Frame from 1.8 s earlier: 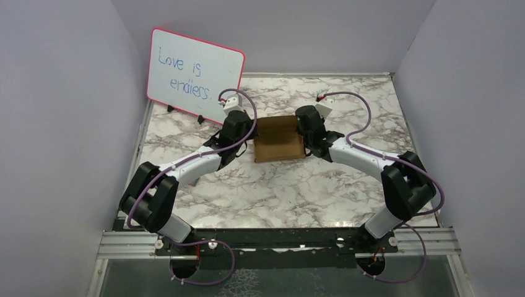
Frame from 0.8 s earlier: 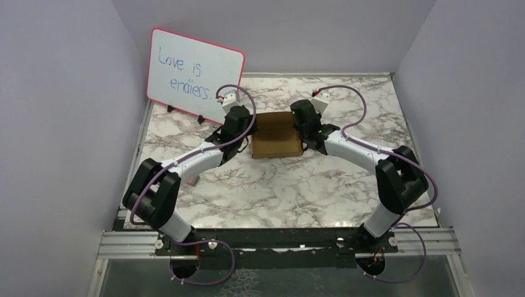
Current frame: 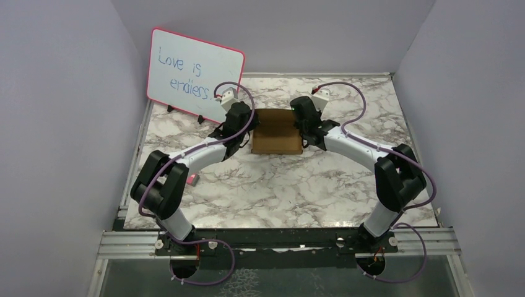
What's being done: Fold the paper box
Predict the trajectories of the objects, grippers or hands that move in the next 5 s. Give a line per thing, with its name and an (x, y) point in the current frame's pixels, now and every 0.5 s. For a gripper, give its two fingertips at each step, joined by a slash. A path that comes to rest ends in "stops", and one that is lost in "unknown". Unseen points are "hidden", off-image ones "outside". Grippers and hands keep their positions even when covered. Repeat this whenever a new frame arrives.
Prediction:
robot's left gripper: (256, 115)/(257, 115) (256, 119)/(258, 118) (262, 139)/(266, 138) (243, 133)/(256, 131) (224, 110)/(240, 109) (234, 86)/(245, 94) (245, 90)/(252, 99) (248, 94)/(252, 100) (249, 102)/(249, 102) (249, 105)/(249, 105) (251, 108)/(251, 108)
robot's right gripper: (301, 119)/(302, 119) (301, 120)/(302, 120) (296, 131)/(296, 132) (295, 142)/(302, 143) (297, 117)/(313, 114) (299, 104)/(310, 98) (301, 110)/(304, 108) (301, 109)/(302, 108) (301, 109)/(301, 109) (301, 110)/(301, 110) (301, 115)/(301, 115)

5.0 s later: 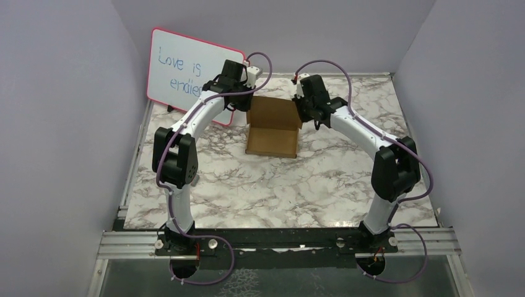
brown cardboard box: (273, 127) (274, 129) (273, 131) (274, 133) (275, 136) (275, 139) stops
robot's left gripper: (251, 108)/(251, 108) (252, 111)/(252, 111) (252, 114)/(252, 114) (252, 117)/(252, 117) (253, 121)/(253, 121) (254, 130)/(254, 130) (255, 145)/(255, 145) (256, 152)/(256, 152) (256, 152)/(256, 152) (256, 151)/(256, 151) (248, 150)/(264, 152)
robot's right gripper: (301, 115)/(301, 115) (300, 117)/(300, 117) (299, 120)/(299, 120) (299, 121)/(299, 121) (299, 125)/(299, 125) (299, 131)/(299, 131) (299, 144)/(299, 144) (295, 148)/(303, 149) (295, 132)/(311, 133) (282, 139)/(294, 138) (281, 142)/(292, 140)

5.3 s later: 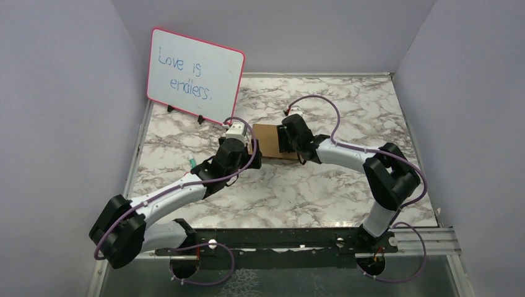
brown cardboard box: (276, 143) (275, 143) (276, 144) (276, 144) (275, 144) (272, 149) (270, 154) stops
robot's left gripper: (241, 152)/(261, 153) (240, 143)/(251, 142) (249, 148)/(255, 148) (250, 149)/(253, 149) (250, 150)/(253, 150) (248, 151)/(250, 151) (239, 160)/(244, 160) (234, 154)/(247, 153) (240, 155)/(250, 155) (238, 155)/(248, 154) (225, 129)/(239, 125)
robot's right gripper: (281, 144)/(292, 142) (280, 145)/(291, 143) (281, 146)/(291, 144) (288, 148)/(297, 146) (296, 155)/(301, 155) (295, 153)/(298, 154) (291, 165)/(298, 163) (269, 172)/(281, 159) (263, 180)/(272, 162) (266, 169)/(271, 160) (272, 169)/(272, 167)

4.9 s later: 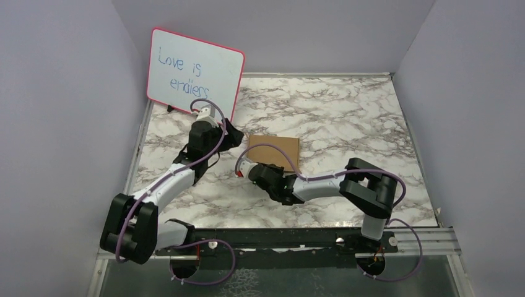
brown cardboard box: (273, 154) (267, 161) (258, 170) (261, 155) (262, 149) (264, 146) (264, 149) (264, 157) (262, 158) (262, 151) (262, 148)
robot's left gripper: (228, 136)/(242, 133) (209, 123)/(227, 118) (199, 125)/(221, 123) (205, 131)/(226, 130) (217, 142)/(234, 142) (223, 142)/(239, 141) (225, 138)/(239, 138) (227, 142)/(241, 142) (227, 142)/(240, 142) (222, 141)/(237, 142) (216, 136)/(232, 140)
robot's right gripper: (271, 167)/(272, 165) (265, 174)/(266, 173) (259, 171)/(259, 171) (261, 152)/(261, 152) (260, 144)/(260, 144) (263, 134)/(264, 132) (265, 137)/(267, 132) (264, 141)/(265, 140) (262, 139)/(262, 139) (260, 135)/(260, 135) (259, 136)/(259, 135)

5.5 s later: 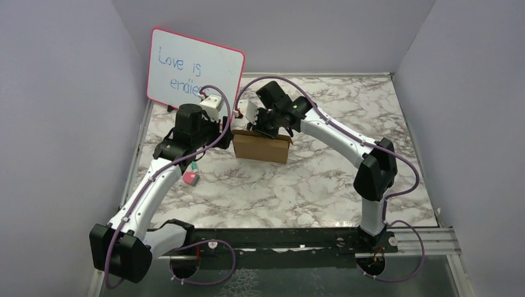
robot's left gripper: (217, 130)/(232, 135) (220, 124)/(235, 130) (224, 125)/(233, 129) (225, 126)/(233, 130) (227, 127)/(234, 130) (229, 129)/(234, 131) (232, 132)/(235, 133) (235, 133)/(235, 133) (234, 138)/(234, 138) stops
robot's right gripper: (260, 136)/(262, 129) (280, 137)/(288, 128) (295, 146)/(301, 141) (291, 139)/(296, 137) (291, 139)/(292, 138) stops

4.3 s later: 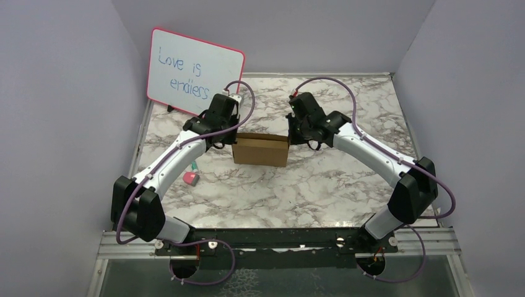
robot's left gripper: (234, 138)/(234, 138) (236, 139)/(236, 139) (235, 142)/(235, 142) (235, 141)/(235, 141) (234, 136)/(235, 136) (226, 133)/(229, 134) (227, 129)/(229, 130) (225, 133)/(229, 135) (225, 141)/(229, 142) (225, 145)/(228, 146) (223, 145)/(225, 146)

